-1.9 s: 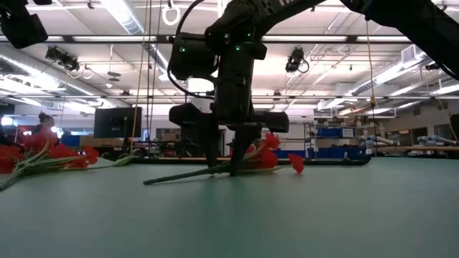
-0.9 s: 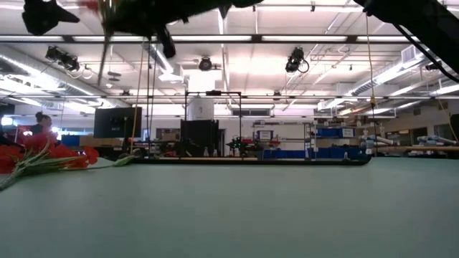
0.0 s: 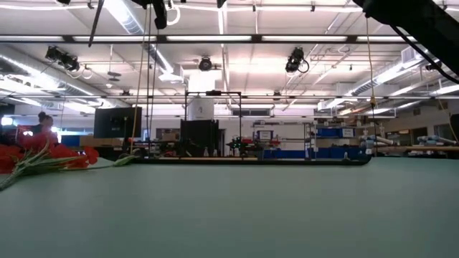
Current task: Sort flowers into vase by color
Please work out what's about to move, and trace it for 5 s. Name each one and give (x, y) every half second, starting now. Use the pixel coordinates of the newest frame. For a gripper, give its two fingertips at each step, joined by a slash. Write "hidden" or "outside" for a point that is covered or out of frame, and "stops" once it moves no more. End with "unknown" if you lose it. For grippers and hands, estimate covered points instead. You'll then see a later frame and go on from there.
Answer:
red flower bunch: (96, 21) (90, 19) (72, 17) hidden hidden hidden hidden hidden hidden hidden hidden
robot's right gripper: outside outside (121, 35)/(132, 48) (123, 39)/(136, 53) (120, 35)/(133, 49) (112, 33)/(126, 48) (106, 27)/(120, 44) (103, 24)/(117, 41) (99, 20)/(113, 39) (102, 26)/(117, 44) (95, 33)/(112, 51)

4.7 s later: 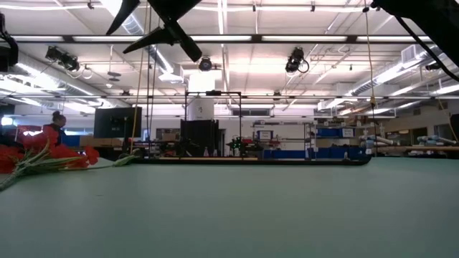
pale green flower sprig: (112, 163) (112, 163) (112, 163) (112, 163) (112, 163) (112, 163) (112, 163) (112, 163) (114, 162) (130, 122) (111, 48)
robot's left gripper: outside outside (69, 23)/(67, 2) (68, 58)/(76, 40) (106, 74)/(119, 58) (91, 116)/(107, 113) (108, 140)/(122, 138) (111, 161)/(125, 161) (117, 168)/(119, 168) (130, 139)/(131, 139) (136, 16)/(136, 15)
robot's right gripper: (107, 34)/(123, 51) (95, 47)/(112, 64) (123, 69)/(139, 83) outside/(207, 9) outside outside outside outside outside outside outside

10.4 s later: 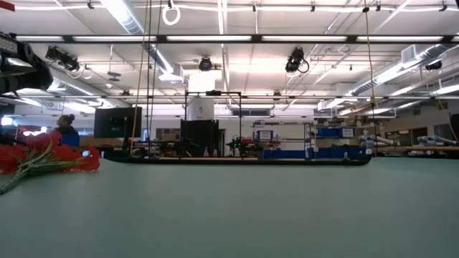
robot's left gripper: outside outside outside outside outside outside outside outside outside outside (129, 30)/(129, 30)
robot's right gripper: outside outside outside outside outside outside outside (248, 8)/(256, 20) (259, 20)/(264, 30) (255, 24)/(261, 33) (261, 43)/(266, 50)

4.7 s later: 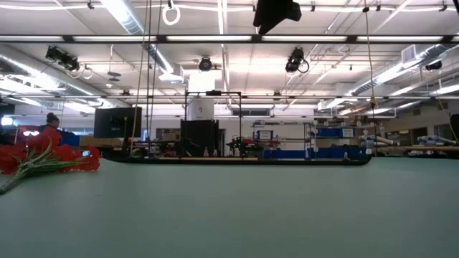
red flower bunch: (46, 159) (46, 159) (46, 159) (55, 159) (86, 136) (152, 23) (65, 12) (19, 9) hidden hidden hidden
robot's left gripper: outside (97, 59)/(104, 57) (29, 130)/(69, 132) (13, 173)/(54, 172) (70, 164)/(72, 163) (164, 26)/(165, 25) outside outside outside outside outside
robot's right gripper: (255, 26)/(260, 34) (273, 64)/(279, 68) (272, 85)/(278, 89) (273, 85)/(278, 90) (274, 83)/(279, 89) (270, 77)/(277, 84) (256, 67)/(269, 76) (234, 54)/(250, 64) (232, 45)/(248, 57) (232, 43)/(249, 55) (241, 49)/(259, 60)

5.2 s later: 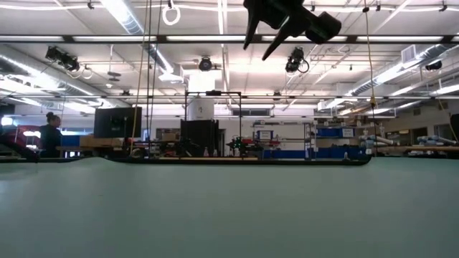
robot's right gripper: (245, 50)/(263, 61) (245, 53)/(262, 63) (244, 52)/(262, 63) (243, 51)/(261, 62) (241, 48)/(259, 59) (241, 47)/(259, 58) (241, 47)/(259, 58) (241, 49)/(258, 61) (228, 37)/(241, 50) outside outside

